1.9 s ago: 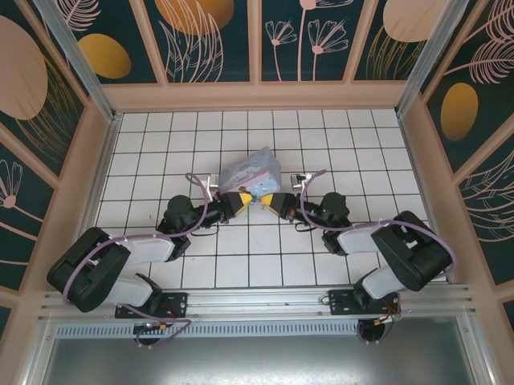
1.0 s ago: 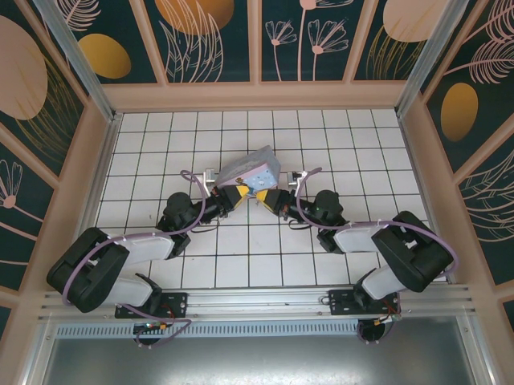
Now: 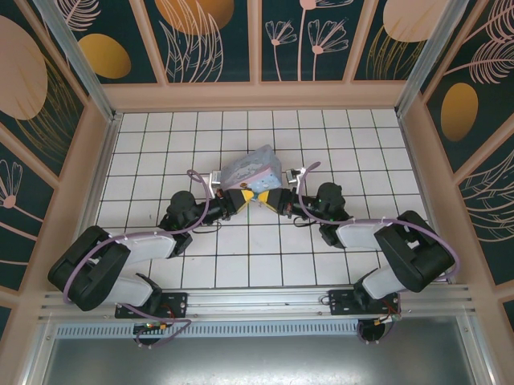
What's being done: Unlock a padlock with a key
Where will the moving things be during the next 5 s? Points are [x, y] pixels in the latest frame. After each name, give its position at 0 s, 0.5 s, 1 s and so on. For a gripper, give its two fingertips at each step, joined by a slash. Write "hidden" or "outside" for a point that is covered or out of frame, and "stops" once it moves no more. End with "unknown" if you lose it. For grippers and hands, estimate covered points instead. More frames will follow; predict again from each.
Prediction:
light blue cartoon tin box: [251, 174] [255, 184] [254, 189] [254, 193] [254, 197] [254, 195] [256, 193] [259, 195] [255, 196] stops
small blue padlock: [254, 195] [255, 201] [255, 207] [255, 212] [255, 217] hidden hidden [259, 214] [256, 218] [256, 218] hidden
small metal key: [259, 199] [262, 208] hidden hidden hidden hidden hidden [263, 223] [261, 226] hidden hidden
robot's left gripper: [252, 194]/[253, 194] [255, 202]/[256, 202] [251, 217]/[252, 217] [253, 219]/[253, 218] [254, 218]/[254, 217] [253, 216]/[254, 216] [254, 211]/[255, 211] [258, 213]/[259, 213] [255, 219]/[255, 219] stops
robot's right gripper: [259, 194]/[259, 194] [259, 198]/[263, 202] [260, 205]/[270, 207] [256, 228]/[269, 223] [255, 226]/[267, 222] [255, 223]/[263, 220] [257, 217]/[257, 217] [259, 221]/[265, 220] [268, 216]/[278, 213] [257, 224]/[268, 219] [257, 227]/[267, 222]

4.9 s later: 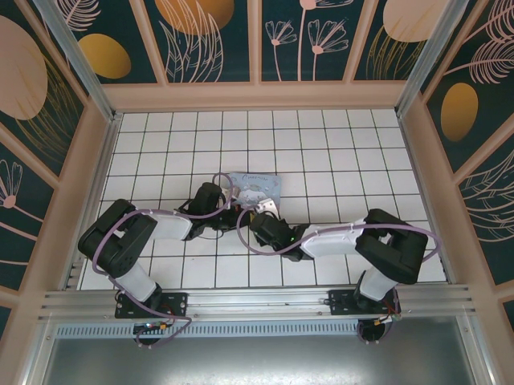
robot's left gripper: [253, 219]/[254, 218] [255, 219]/[255, 219] [255, 219]/[255, 219] [255, 218]/[256, 218] [255, 217]/[255, 217] [256, 218]/[256, 217] [255, 218]/[256, 218] [252, 220]/[258, 218] [245, 217]/[256, 213] [236, 203]/[254, 198] [219, 183]/[241, 177]
robot's right gripper: [256, 224]/[267, 220] [262, 235]/[272, 230] [260, 235]/[271, 230] [261, 228]/[268, 224] [261, 224]/[261, 224] [258, 220]/[258, 220] [260, 220]/[267, 218] [259, 224]/[271, 221] [259, 209]/[270, 208] [256, 210]/[268, 208] [260, 218]/[271, 216]

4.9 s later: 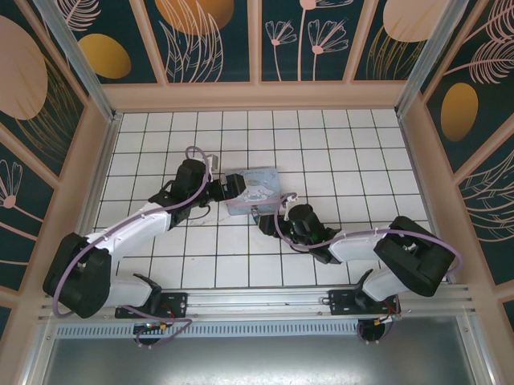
light blue cartoon tin box: [252, 191] [252, 191] [252, 191] [252, 191] [253, 191] [255, 190] [257, 191] [260, 189] [262, 186] [265, 182] [264, 178]
small blue padlock: [256, 217] [256, 217] [256, 217] [257, 216] [259, 216] [262, 215] [265, 214] [266, 212] [269, 209] [278, 200] [287, 189]
small metal key: [260, 226] [261, 226] [261, 225] hidden hidden hidden hidden hidden [265, 222] [274, 212] [282, 200]
robot's left gripper: [221, 185]/[242, 179] [213, 180]/[236, 173] [215, 182]/[238, 176] [216, 184]/[239, 178] [217, 184]/[240, 178] [217, 184]/[241, 179] [219, 189]/[244, 186] [220, 188]/[245, 186] [225, 185]/[247, 183] [230, 182]/[250, 181] [234, 179]/[252, 178]
robot's right gripper: [260, 217]/[271, 216] [261, 219]/[273, 217] [262, 222]/[272, 220] [254, 218]/[264, 216] [258, 217]/[259, 217] [261, 216]/[262, 216] [263, 216]/[264, 216] [261, 216]/[262, 216] [266, 209]/[267, 210] [277, 200]/[278, 200] [283, 189]/[284, 189]

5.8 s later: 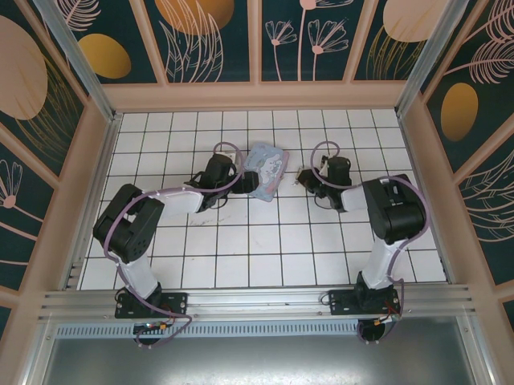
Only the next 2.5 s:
small blue padlock: [301, 172] [304, 180] [306, 188] [308, 195] stops
small metal key: [296, 182] [298, 189] [300, 196] [302, 202] stops
robot's left gripper: [233, 178]/[254, 177] [221, 179]/[246, 177] [169, 141]/[200, 135] [135, 164]/[165, 154] [132, 182]/[161, 174] [134, 177]/[162, 171]
robot's right gripper: [299, 174]/[299, 175] [306, 174]/[323, 186] [353, 148]/[379, 164] [356, 168]/[385, 179] [358, 175]/[386, 184] [347, 179]/[375, 182]

